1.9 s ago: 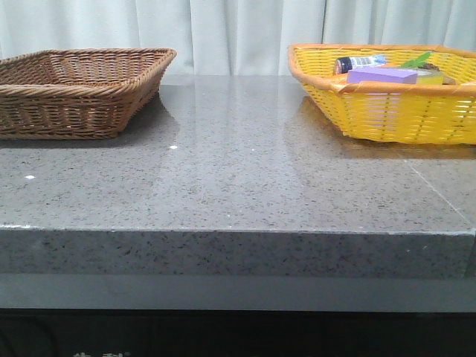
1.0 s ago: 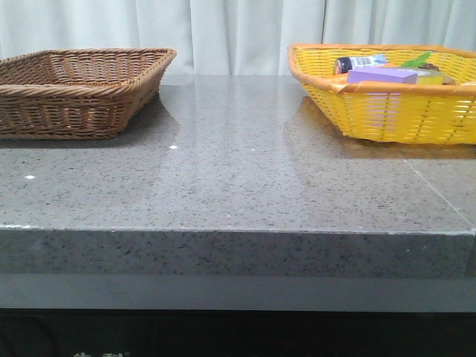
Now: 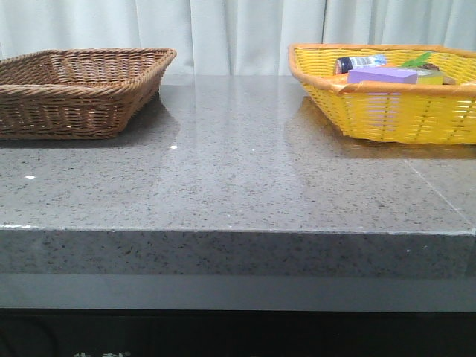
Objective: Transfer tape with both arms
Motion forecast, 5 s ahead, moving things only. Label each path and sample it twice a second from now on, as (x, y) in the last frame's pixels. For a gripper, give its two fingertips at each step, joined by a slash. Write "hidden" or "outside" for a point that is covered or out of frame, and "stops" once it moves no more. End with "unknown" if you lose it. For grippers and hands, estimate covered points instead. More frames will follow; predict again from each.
yellow tape roll: (402, 86) (402, 86) (402, 86) (402, 86) (402, 86) (402, 86) (402, 84) (402, 73) hidden (221, 30) (221, 90)
robot's right gripper: outside outside outside outside outside (428, 41)/(469, 42) (414, 89)/(443, 89) (422, 66)/(439, 66) outside outside (232, 85)/(242, 81)

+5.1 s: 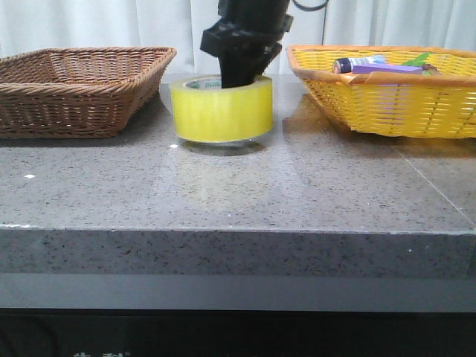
yellow tape roll: (222, 109) (222, 122) (222, 122) (222, 122) (222, 122) (222, 122) (222, 122) (217, 121) (211, 95) (217, 53) hidden
robot's left gripper: outside outside outside outside outside outside (198, 77)/(207, 93) (210, 125)/(216, 139) (212, 123)/(215, 129) (218, 8)/(225, 12) outside
robot's right gripper: (232, 96)/(242, 92) (227, 90)/(246, 83) outside outside outside stops

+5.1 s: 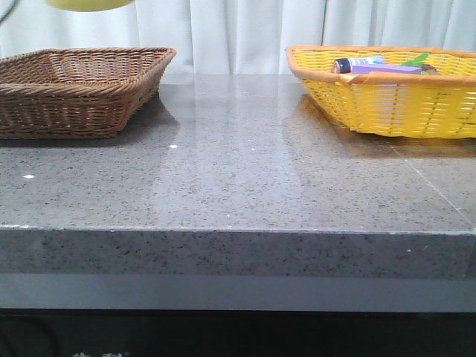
yellow tape roll: hidden (32, 36) (52, 79) (54, 84) stops
robot's left gripper: outside (53, 36)/(65, 37) (76, 88)/(89, 87) (58, 40)/(88, 40) outside stops

